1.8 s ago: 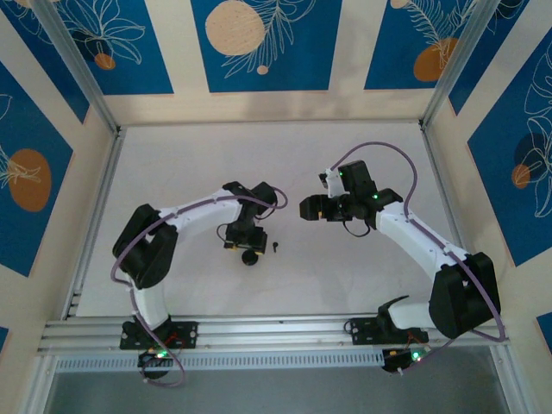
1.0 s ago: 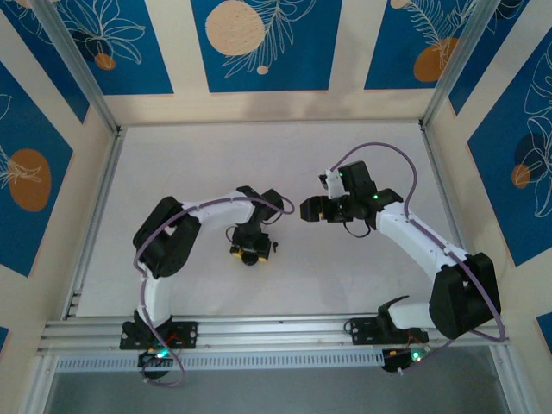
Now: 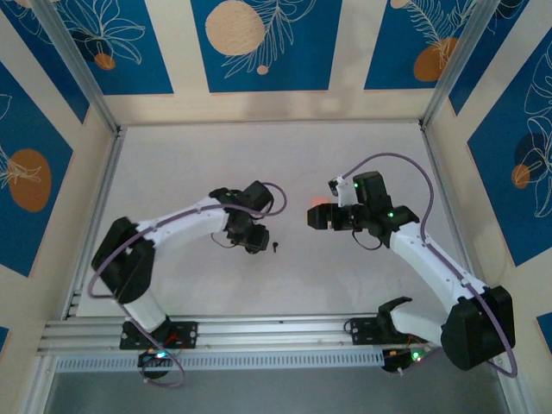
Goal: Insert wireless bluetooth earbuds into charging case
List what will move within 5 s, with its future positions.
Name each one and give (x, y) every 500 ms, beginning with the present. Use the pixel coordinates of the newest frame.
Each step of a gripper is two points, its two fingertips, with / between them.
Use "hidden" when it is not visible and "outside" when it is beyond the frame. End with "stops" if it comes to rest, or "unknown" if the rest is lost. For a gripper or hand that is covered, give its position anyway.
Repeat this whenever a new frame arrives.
black earbud charging case: (253, 247) (255, 238) (258, 236) (260, 237) (261, 235) (267, 237) (271, 238) (274, 239) (274, 241) (273, 244) (275, 236)
robot's left gripper: (249, 242)/(261, 246) (256, 231)/(263, 242) (256, 233)/(259, 247) (258, 232)/(261, 246) (259, 230)/(262, 244) (252, 216)/(265, 249) (254, 223)/(262, 247) (265, 230)/(268, 251) (267, 238)/(268, 253) stops
robot's right gripper: (311, 213)/(327, 214) (308, 214)/(318, 216) (281, 234)/(291, 236) (263, 237)/(272, 237) (258, 236)/(262, 237) (272, 235)/(275, 235) (287, 232)/(287, 228) (284, 240)/(284, 235) (282, 243)/(281, 238) stops

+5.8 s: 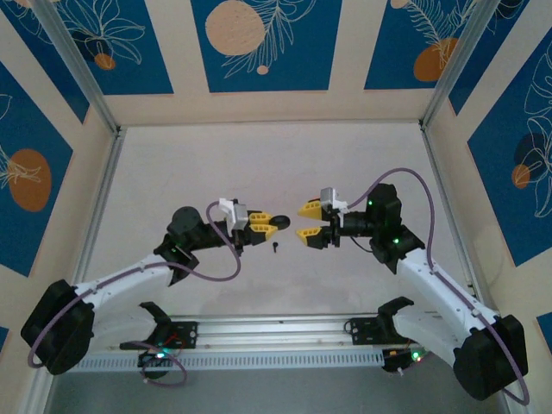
black earbud charging case: (279, 223) (281, 219) (280, 218) (279, 221) (285, 226) (275, 241) (271, 245) (275, 237) (277, 233) (277, 229) (281, 230)
robot's left gripper: (273, 220)/(274, 224) (275, 217)/(275, 220) (274, 216)/(275, 220) (272, 213)/(275, 227) (260, 221)/(265, 243) (263, 233)/(265, 252) (268, 241)/(268, 247) (272, 235)/(272, 240) (275, 226)/(276, 231) (276, 226)/(276, 231) (271, 226)/(273, 244)
robot's right gripper: (297, 225)/(301, 208) (291, 223)/(292, 206) (285, 220)/(285, 211) (284, 220)/(284, 215) (296, 227)/(296, 223) (286, 240)/(286, 236) (281, 242)/(281, 239) (295, 235)/(297, 220) (287, 231)/(287, 214) (284, 227)/(284, 220) (290, 224)/(290, 219)

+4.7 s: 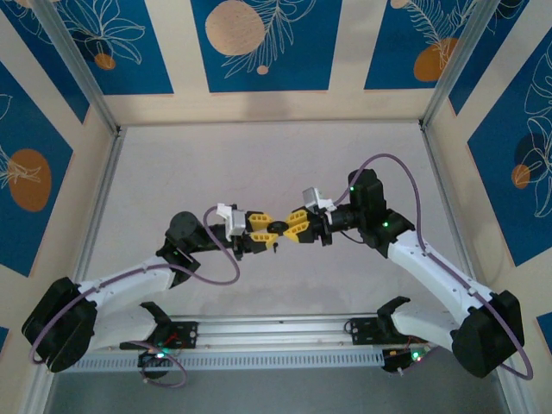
black earbud charging case: (278, 228) (283, 232) (275, 238) (273, 236) (274, 236) (273, 233) (266, 228) (244, 223) stops
robot's left gripper: (275, 223)/(277, 234) (269, 230)/(271, 248) (271, 234)/(273, 248) (273, 234)/(273, 243) (273, 236)/(273, 241) (273, 237)/(273, 242) (263, 227)/(264, 232) (243, 226)/(245, 230) stops
robot's right gripper: (284, 226)/(284, 221) (292, 230)/(291, 225) (284, 235)/(284, 231) (282, 234)/(282, 230) (279, 235)/(279, 222) (287, 216)/(288, 203) (288, 210)/(292, 198) (294, 211)/(307, 213) (278, 233)/(291, 235) (276, 240)/(287, 240) (275, 240)/(284, 241)

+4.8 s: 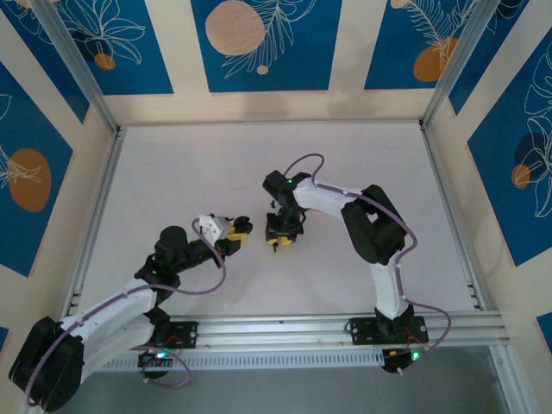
black earbud charging case: (242, 225) (242, 227) (242, 227) (251, 230) (258, 227) (260, 225) (260, 223) stops
black wireless earbud: (275, 247) (275, 247) (275, 247) (279, 235) (281, 225) hidden hidden hidden hidden hidden (264, 222)
robot's left gripper: (241, 228)/(243, 232) (241, 229)/(243, 233) (241, 230)/(243, 233) (249, 232)/(252, 236) (258, 232)/(260, 234) (260, 226)/(262, 229) stops
robot's right gripper: (275, 239)/(285, 240) (276, 242)/(283, 242) (277, 242)/(282, 242) (282, 228)/(286, 228) (283, 214)/(287, 214) (278, 211)/(281, 210) (270, 210)/(273, 209) (268, 212)/(272, 210) (266, 215)/(270, 213) (264, 215)/(277, 209) (277, 207)/(286, 206)

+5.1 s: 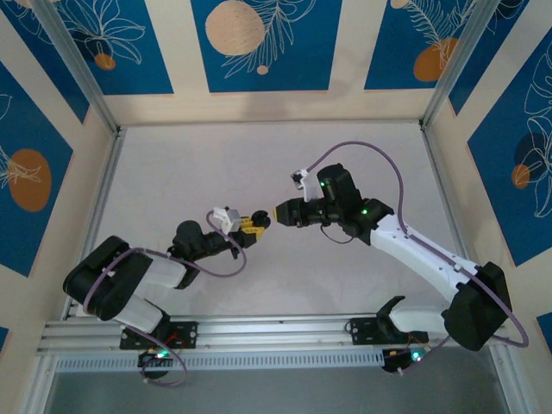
black earbud charging case: (260, 219) (260, 219) (253, 218) (225, 215) (197, 211) (182, 210) (176, 211) (175, 211) (175, 211) (180, 210) (186, 209)
robot's left gripper: (260, 222)/(262, 226) (260, 222)/(262, 225) (256, 219)/(258, 222) (223, 207)/(226, 209) (191, 213)/(194, 213) (179, 214)/(182, 213) (175, 214)/(178, 213) (175, 214)/(178, 214) (175, 214)/(179, 213) (177, 215)/(181, 214) (187, 215)/(190, 214)
robot's right gripper: (277, 208)/(285, 207) (269, 218)/(282, 217) (271, 215)/(282, 214) (264, 197)/(276, 196) (237, 200)/(244, 193) (232, 213)/(231, 202) (228, 216)/(225, 206) (229, 220)/(228, 213) (230, 219)/(229, 216) (248, 231)/(248, 227) (274, 243)/(275, 239)

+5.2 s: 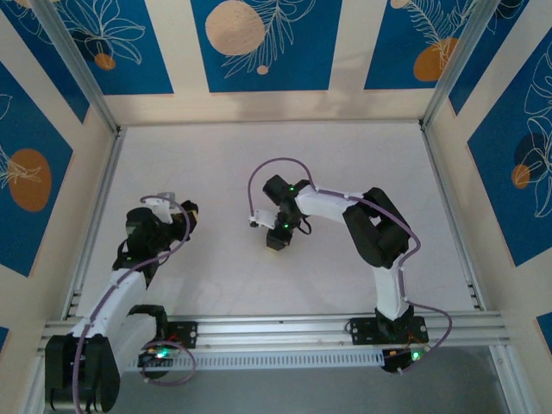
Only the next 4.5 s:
black earbud charging case: (189, 209) (188, 209) (188, 209) (188, 210) (188, 210) (189, 210) (190, 210) (214, 218) (244, 227) (265, 231)
black wireless earbud: hidden hidden hidden hidden hidden hidden hidden hidden (248, 228) (269, 233)
black wireless earbud: hidden hidden (276, 249) (276, 249) (276, 249) (277, 249) (278, 250) (281, 241) (284, 229) hidden
robot's left gripper: (190, 213)/(193, 213) (189, 213)/(193, 213) (189, 215)/(192, 214) (189, 214)/(192, 214) (189, 214)/(192, 214) (189, 214)/(192, 214) (190, 214)/(193, 214) (220, 223)/(222, 224) (245, 231)/(247, 233) (264, 234)/(266, 237)
robot's right gripper: (276, 244)/(277, 239) (279, 235)/(284, 227) (269, 226)/(279, 223) (270, 241)/(281, 240) (275, 244)/(284, 243) (276, 245)/(284, 244) (279, 244)/(283, 244) (289, 237)/(293, 236) (287, 221)/(290, 221) (280, 206)/(283, 206)

